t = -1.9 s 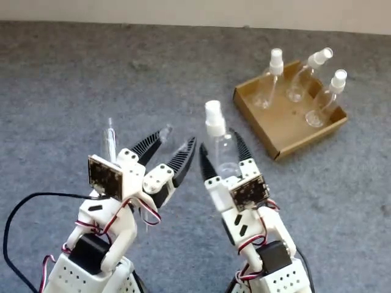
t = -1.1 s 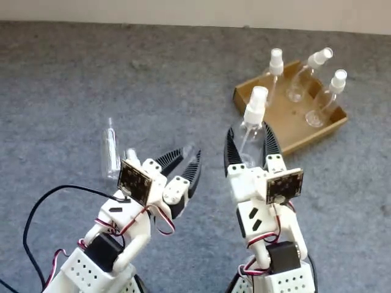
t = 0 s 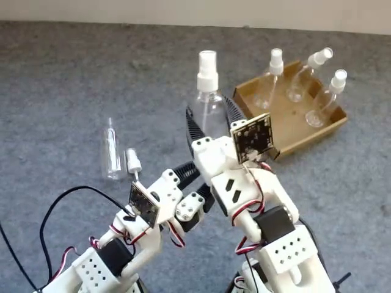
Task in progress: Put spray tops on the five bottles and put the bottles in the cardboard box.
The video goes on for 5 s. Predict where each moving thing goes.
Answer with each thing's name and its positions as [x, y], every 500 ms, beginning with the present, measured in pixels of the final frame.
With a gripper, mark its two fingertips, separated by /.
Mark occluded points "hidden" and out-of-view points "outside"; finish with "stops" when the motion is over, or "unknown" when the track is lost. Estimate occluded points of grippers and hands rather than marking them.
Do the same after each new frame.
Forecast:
clear bottle with white spray top: [210, 103] [182, 118] [183, 123] [196, 125] [217, 124] [270, 114] [286, 104] [293, 101] [294, 102] [292, 100] [291, 98]
left gripper: [210, 159]/[218, 165] [200, 153]/[209, 157] [199, 151]/[208, 155] [200, 149]/[210, 152] [200, 147]/[211, 149] [200, 144]/[208, 146] stops
right gripper: [188, 106]/[223, 95] [158, 123]/[191, 104] [161, 131]/[194, 113] [172, 128]/[204, 110] [191, 121]/[223, 105] [244, 103]/[278, 98] [266, 96]/[297, 97] [275, 95]/[305, 98] stops

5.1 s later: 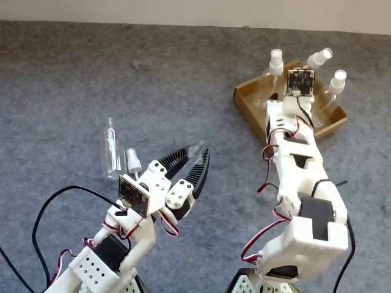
left gripper: [202, 143]/[208, 147] [202, 143]/[208, 147] [202, 143]/[208, 147] [202, 143]/[208, 147] [202, 143]/[208, 147] [202, 143]/[208, 147] [202, 143]/[208, 147] [202, 143]/[208, 147] [202, 143]/[208, 147] [195, 141]/[202, 144] [166, 130]/[174, 131]
right gripper: [276, 93]/[303, 98] [275, 94]/[305, 98] [275, 97]/[309, 102] [276, 99]/[313, 104] [279, 99]/[316, 105] [284, 88]/[320, 95] [289, 79]/[320, 82] [279, 67]/[298, 67] [247, 93]/[255, 91] [233, 138]/[239, 138] [212, 163]/[217, 162]

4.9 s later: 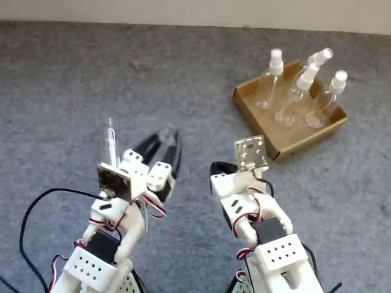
left gripper: [169, 129]/[177, 131] [154, 131]/[161, 134] [116, 135]/[123, 136] [78, 138]/[86, 139] [62, 169]/[68, 169] [45, 200]/[51, 199] [38, 209]/[44, 207] [34, 211]/[40, 209] [30, 214]/[36, 212] stops
right gripper: [213, 163]/[218, 162] [208, 163]/[213, 162] [208, 163]/[213, 161] [208, 162]/[213, 161] [203, 165]/[208, 163] [198, 167]/[203, 165] [186, 161]/[191, 159] [171, 154]/[177, 151] [157, 147]/[163, 143] [131, 141]/[144, 133] [112, 152]/[134, 140]

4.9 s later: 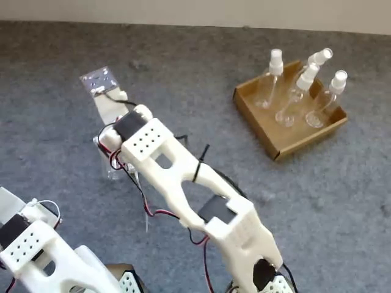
clear open bottle: [111, 150] [111, 150] hidden hidden hidden hidden hidden hidden [119, 140] [125, 127] [134, 99]
white spray top with tube: [137, 181] [137, 181] [154, 179] [156, 177] [156, 176] [156, 176] [155, 176] stops
right gripper: [114, 150]/[134, 139] [104, 157]/[130, 143] [111, 161]/[139, 148] [113, 158]/[141, 146] [115, 155]/[143, 143] [116, 153]/[142, 142] [113, 155]/[136, 145] [112, 156]/[133, 146] [110, 149]/[131, 140] [115, 134]/[137, 124] [122, 106]/[147, 95]

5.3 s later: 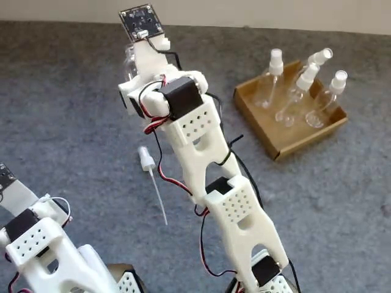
clear open bottle: [140, 81] [152, 55] [201, 65] [219, 115] [210, 138] [207, 160] [227, 175] hidden hidden [221, 182] [219, 181]
right gripper: [125, 89]/[154, 77] [131, 65]/[169, 54] [172, 70]/[219, 61] [195, 120]/[239, 110] [192, 148]/[228, 135] [193, 173]/[223, 159] [209, 187]/[238, 174] [216, 196]/[239, 180] [215, 197]/[237, 181] stops

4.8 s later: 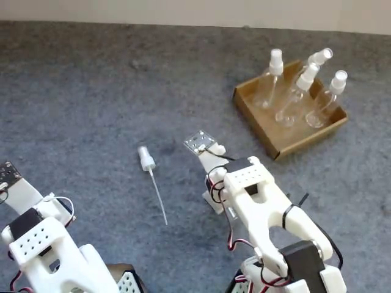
clear open bottle: [221, 183] [218, 178] [216, 172] [219, 165] [223, 167] [225, 171] [225, 170] [225, 166] [225, 159] [224, 161] [231, 159]
left gripper: [43, 208]/[48, 205] [43, 208]/[48, 205] [43, 208]/[48, 205] [46, 207]/[51, 205] [51, 207]/[56, 204] [51, 207]/[56, 204] [51, 207]/[56, 204] [51, 207]/[56, 204] [51, 207]/[56, 204] [54, 195]/[60, 193] [73, 172]/[81, 172]
right gripper: [214, 200]/[236, 185] [212, 195]/[234, 180] [209, 188]/[232, 174] [207, 180]/[233, 167] [208, 181]/[235, 168] [208, 183]/[236, 171] [209, 183]/[236, 171] [209, 179]/[237, 168] [208, 168]/[239, 160] [207, 170]/[238, 162] [214, 165]/[245, 158]

